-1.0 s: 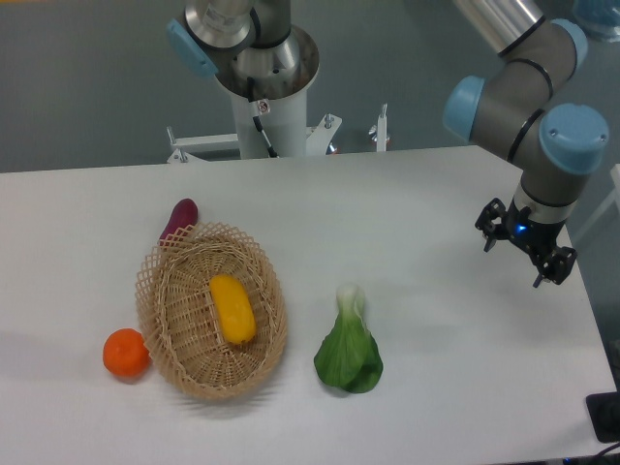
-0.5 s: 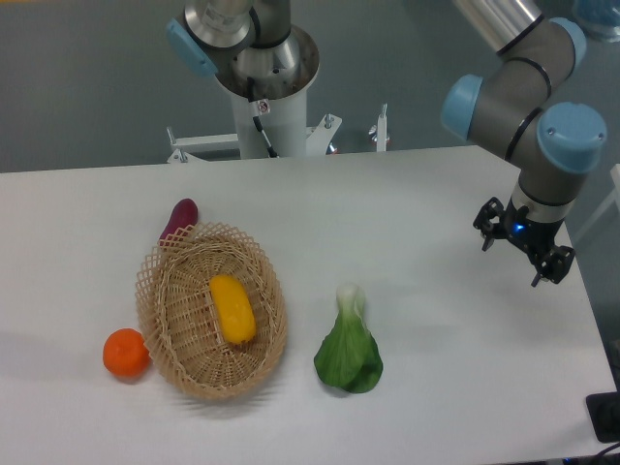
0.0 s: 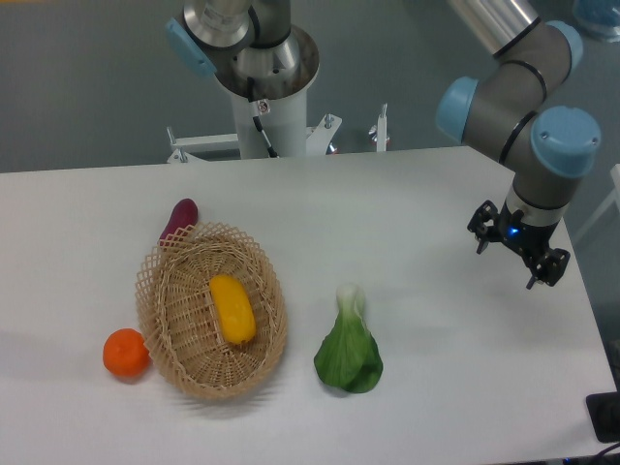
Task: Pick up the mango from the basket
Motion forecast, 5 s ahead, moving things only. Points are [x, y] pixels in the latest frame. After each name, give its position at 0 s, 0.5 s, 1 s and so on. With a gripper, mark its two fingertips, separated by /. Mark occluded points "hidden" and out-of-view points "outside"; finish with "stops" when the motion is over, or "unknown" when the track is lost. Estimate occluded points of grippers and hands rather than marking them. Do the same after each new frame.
yellow mango: [232, 308] [232, 308] [232, 308] [232, 308] [232, 308] [232, 308] [232, 308] [232, 308] [232, 309] [230, 310] [247, 307]
gripper: [529, 284]/[483, 251] [516, 291]/[467, 262] [475, 312]/[423, 289] [442, 330]/[388, 309] [384, 323]/[333, 299] [319, 329]/[269, 304] [273, 312]/[224, 289] [263, 314]/[215, 295] [255, 331]/[208, 313] [236, 321]/[225, 316] [252, 316]/[240, 311]

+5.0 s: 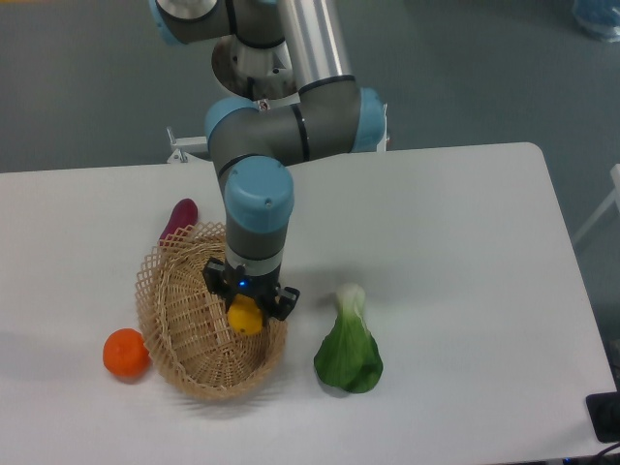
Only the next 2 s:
yellow mango: [247, 307] [290, 306] [348, 289] [394, 277] [426, 269]
gripper: [252, 316]/[240, 311] [300, 318]/[288, 313] [359, 303]/[347, 298] [401, 287]/[389, 281] [437, 280]/[422, 273]

